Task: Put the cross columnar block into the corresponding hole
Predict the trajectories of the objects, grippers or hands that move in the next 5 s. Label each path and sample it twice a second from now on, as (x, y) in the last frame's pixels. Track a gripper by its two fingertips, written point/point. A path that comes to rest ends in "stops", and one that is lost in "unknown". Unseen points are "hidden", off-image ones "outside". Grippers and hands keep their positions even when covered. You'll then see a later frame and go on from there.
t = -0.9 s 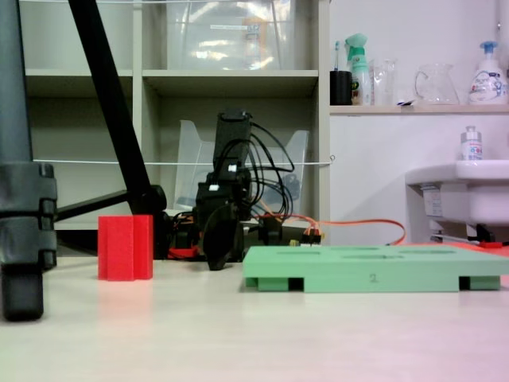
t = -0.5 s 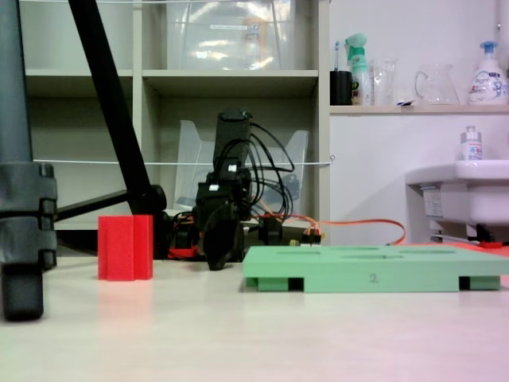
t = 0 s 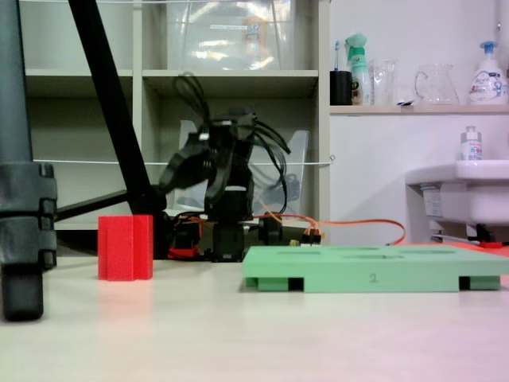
red cross-shaped block: (126, 247) (126, 247) (126, 247) (127, 247) (136, 247) (140, 246) (145, 243) (256, 210) (346, 188) (356, 202) (365, 216)
gripper: (168, 192)/(201, 197) (127, 172)/(175, 176) (107, 207)/(160, 209) (96, 239)/(150, 239) (103, 241)/(158, 241) (115, 237)/(162, 237) (124, 224)/(168, 224) (243, 152)/(290, 147) (320, 175)/(365, 166) (324, 198)/(371, 186) (333, 202)/(381, 189)

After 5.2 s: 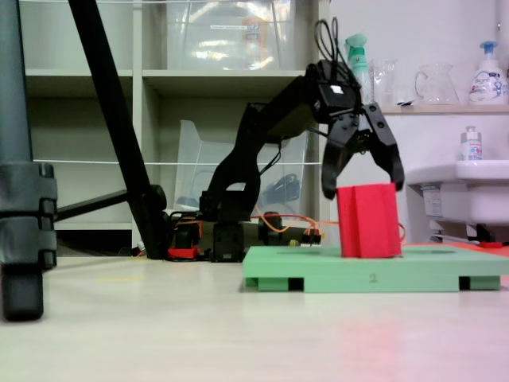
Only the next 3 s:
red cross-shaped block: (369, 222) (372, 238) (375, 251) stops
gripper: (342, 201)/(390, 188) (351, 225)/(398, 214) (304, 95)/(347, 101) (244, 85)/(273, 113) (231, 183)/(233, 214) (231, 250)/(232, 272) (231, 250)/(232, 272)

